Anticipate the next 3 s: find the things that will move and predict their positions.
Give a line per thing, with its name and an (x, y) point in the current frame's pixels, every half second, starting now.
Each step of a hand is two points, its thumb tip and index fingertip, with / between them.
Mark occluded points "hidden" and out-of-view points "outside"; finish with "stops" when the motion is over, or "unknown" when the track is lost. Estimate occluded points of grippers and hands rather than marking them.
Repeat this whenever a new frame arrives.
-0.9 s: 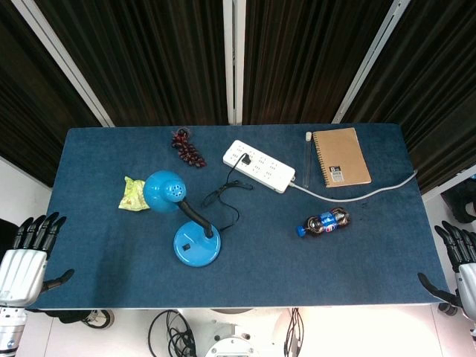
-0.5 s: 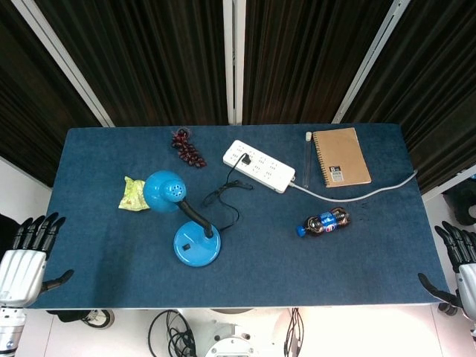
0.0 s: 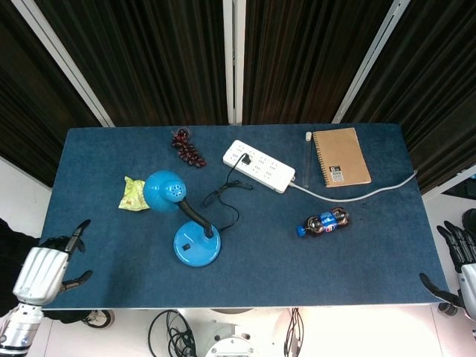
left robot hand: (91, 271)/(90, 220) (138, 273)/(154, 238) (154, 277)/(176, 243) (163, 279)/(189, 246) (162, 278)/(188, 246) (143, 266)/(159, 231) (115, 248)/(117, 206)
right robot hand: (420, 274)/(437, 226) (420, 273)/(437, 226) (423, 272)/(442, 225) (426, 272)/(446, 225) stops

